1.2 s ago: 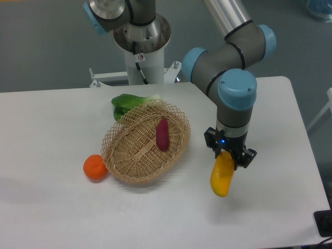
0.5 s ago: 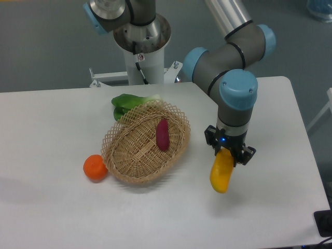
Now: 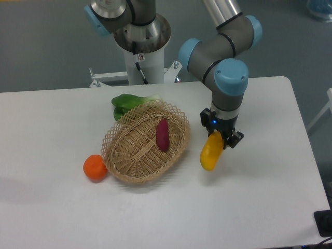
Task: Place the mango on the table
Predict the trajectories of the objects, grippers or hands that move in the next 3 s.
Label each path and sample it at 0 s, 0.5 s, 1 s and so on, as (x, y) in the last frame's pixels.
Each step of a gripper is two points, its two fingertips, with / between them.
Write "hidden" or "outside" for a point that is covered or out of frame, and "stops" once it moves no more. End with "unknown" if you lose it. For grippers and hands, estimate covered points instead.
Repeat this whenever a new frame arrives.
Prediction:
yellow mango: (212, 150) (215, 140) stops
gripper: (224, 146)/(212, 137) (230, 136)/(218, 127) (223, 134)/(212, 125) (229, 136)/(210, 119) (238, 139)/(218, 122) (245, 147)/(225, 129) (244, 161)/(222, 143)

